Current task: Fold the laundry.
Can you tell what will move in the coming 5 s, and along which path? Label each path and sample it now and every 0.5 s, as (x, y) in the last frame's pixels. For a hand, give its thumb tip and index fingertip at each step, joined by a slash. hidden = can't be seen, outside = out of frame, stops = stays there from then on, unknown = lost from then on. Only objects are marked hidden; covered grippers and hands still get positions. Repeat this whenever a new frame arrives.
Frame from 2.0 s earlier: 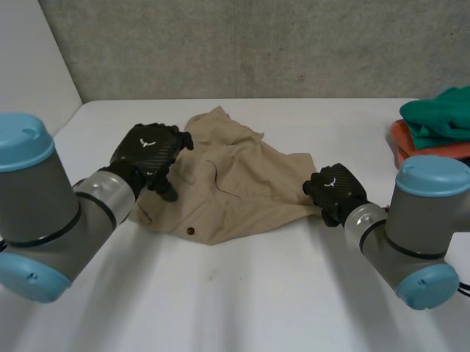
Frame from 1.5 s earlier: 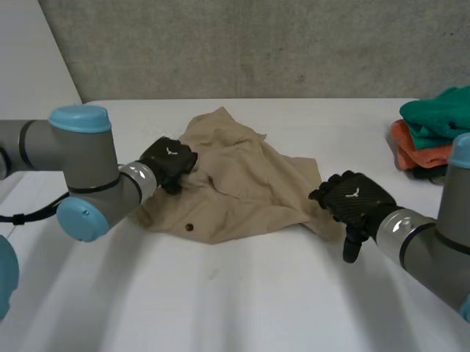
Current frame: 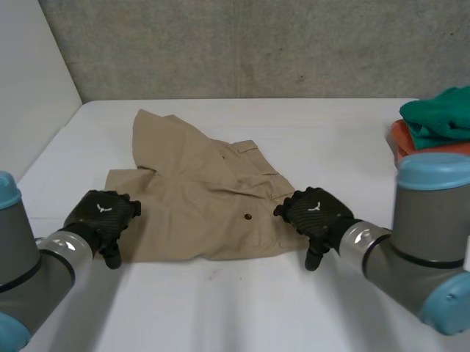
khaki shorts: (203, 199) (204, 191) (206, 183) (195, 205) (182, 236) (179, 248) (179, 249) (190, 243) (205, 236) (218, 231) (227, 237)
left robot hand: (115, 265)/(137, 213) (121, 254)/(137, 218) (128, 243)/(137, 224) (135, 184)/(141, 151) (142, 114)/(145, 58) (129, 171)/(140, 107) (127, 313)/(151, 249) (125, 307)/(147, 257) (122, 259)/(138, 227) (126, 231)/(138, 209) (156, 279)/(173, 241)
right robot hand: (311, 267)/(276, 214) (298, 214)/(272, 175) (286, 161)/(269, 136) (299, 137)/(288, 98) (318, 119)/(314, 61) (317, 211)/(296, 173) (296, 299)/(258, 264) (311, 281)/(279, 253) (337, 238)/(315, 221) (355, 206)/(342, 197) (344, 212)/(332, 203)

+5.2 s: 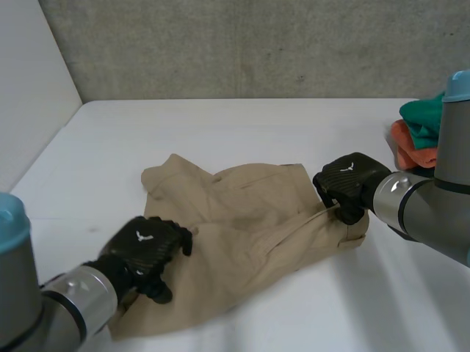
khaki shorts: (231, 239) (231, 239) (234, 150) (242, 88) (261, 159) (268, 232) (269, 243) (269, 241) (267, 241) (268, 250) (270, 266)
left robot hand: (167, 298)/(187, 253) (181, 289)/(194, 265) (157, 130)/(168, 115) (142, 48)/(151, 36) (161, 198)/(171, 183) (182, 255)/(211, 210) (206, 212)/(237, 167) (225, 188)/(244, 165) (189, 210)/(214, 162) (176, 255)/(200, 213) (178, 316)/(196, 300)
right robot hand: (340, 214)/(328, 205) (343, 219)/(330, 210) (352, 103)/(341, 90) (357, 55)/(348, 39) (366, 193)/(353, 181) (372, 277)/(357, 269) (370, 278)/(356, 271) (368, 276)/(354, 267) (367, 275)/(352, 266) (378, 292)/(362, 282) (397, 321)/(379, 311)

